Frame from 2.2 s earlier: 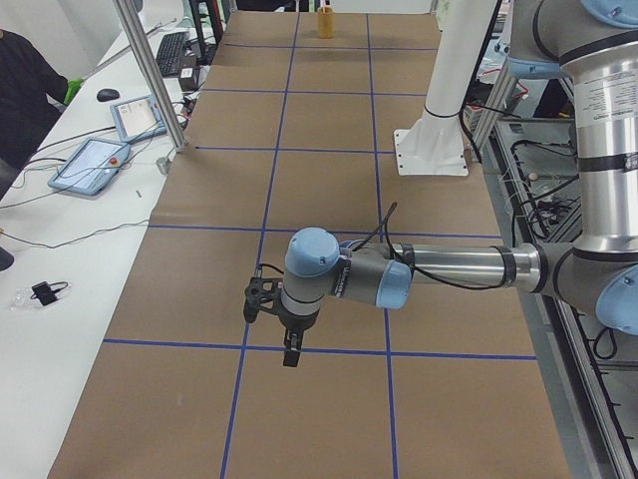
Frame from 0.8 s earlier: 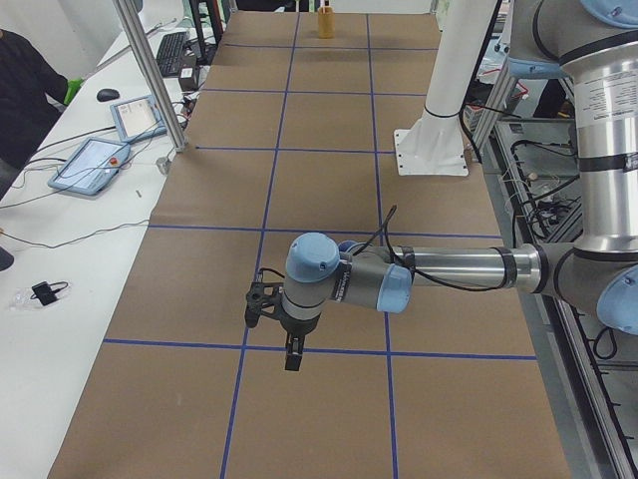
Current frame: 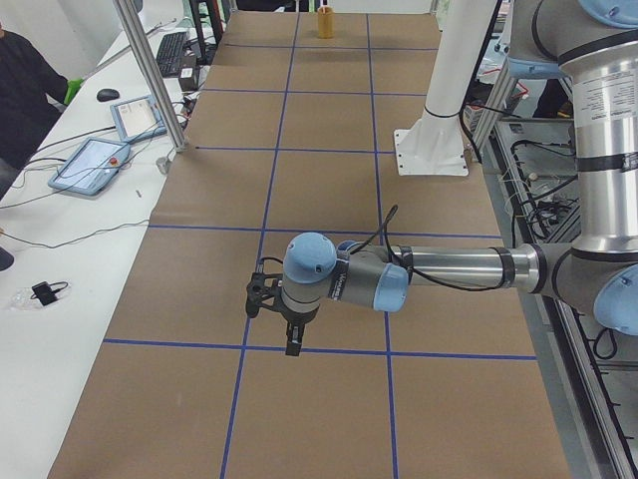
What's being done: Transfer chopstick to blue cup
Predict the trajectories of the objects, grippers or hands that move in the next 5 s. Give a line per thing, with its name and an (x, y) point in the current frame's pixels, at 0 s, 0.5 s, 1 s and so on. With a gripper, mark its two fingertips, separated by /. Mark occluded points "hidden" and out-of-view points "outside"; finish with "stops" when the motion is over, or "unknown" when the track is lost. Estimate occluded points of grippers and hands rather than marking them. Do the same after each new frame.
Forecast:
blue cup: (348, 258) (348, 258) (348, 258) (348, 258) (348, 258) (348, 258) (332, 233) (312, 198) (294, 168) (288, 154) (282, 140)
robot's left gripper: (292, 349)/(296, 312) (297, 296)/(299, 262) (316, 289)/(318, 257) (336, 280)/(336, 251) (343, 278)/(344, 250) (346, 274)/(347, 252) (346, 262)/(346, 260) (330, 232)/(330, 230) (295, 167)/(294, 166) (286, 141)/(286, 140) (281, 139)/(281, 138)

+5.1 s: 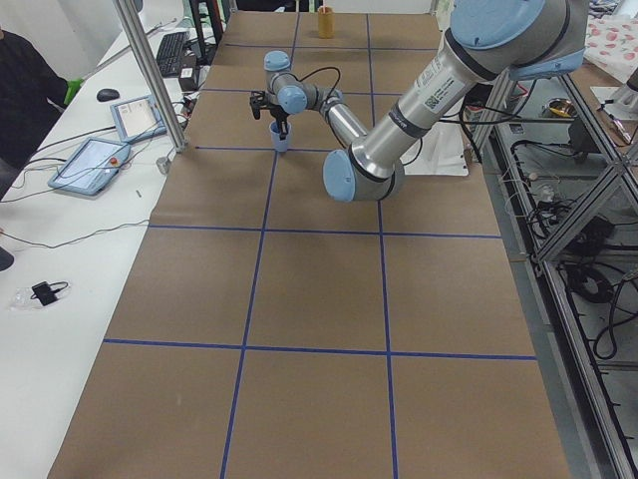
robot's left gripper: (283, 139)/(283, 139) (288, 140)/(288, 139) (288, 138)/(285, 122) (282, 135)/(278, 117) stops

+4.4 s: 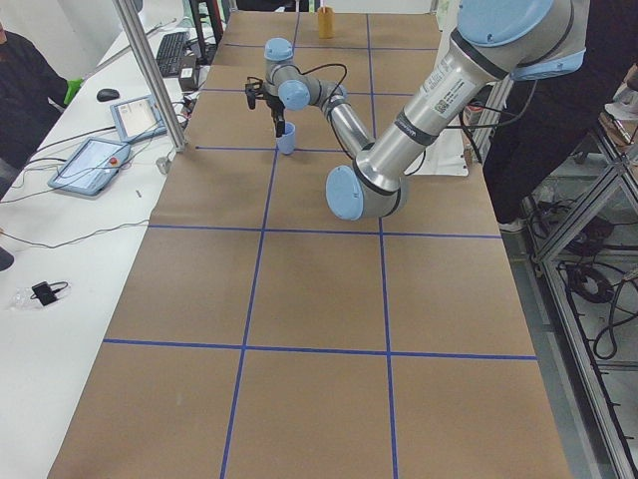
pink chopstick: (325, 9) hidden hidden hidden hidden hidden hidden hidden hidden (269, 47) (270, 80)
robot's left gripper: (278, 137)/(275, 118) (278, 138)/(274, 119) (278, 138)/(274, 119) (278, 139)/(274, 120) (278, 139)/(275, 120) (279, 139)/(275, 120) (278, 141)/(274, 121) (256, 157)/(256, 136) (232, 196)/(236, 173) (226, 221)/(233, 197) (227, 232)/(234, 207)
robot's right gripper: outside outside outside outside outside outside outside outside outside (264, 23)/(264, 22) (260, 58)/(260, 57)

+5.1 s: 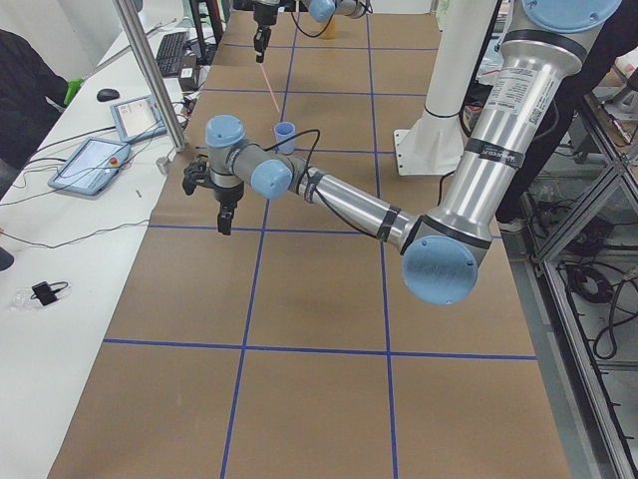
pink chopstick: (270, 88) (275, 99) (279, 109) (281, 117) (276, 121) stops
robot's left gripper: (227, 233)/(233, 208) (226, 235)/(233, 210) (226, 236)/(233, 211) (226, 237)/(233, 212) (226, 238)/(232, 213) (223, 241)/(229, 216) (220, 260)/(228, 233) (231, 319)/(244, 288) (248, 358)/(257, 324) (256, 370)/(262, 334) (259, 354)/(264, 318)
robot's right gripper: (259, 60)/(260, 59) (264, 74)/(264, 73) (270, 87)/(270, 86) (271, 96)/(272, 94) (272, 99)/(275, 91) (274, 68)/(276, 57) (281, 22)/(279, 11) (302, 1)/outside (316, 5)/outside (322, 6)/outside (321, 2)/outside

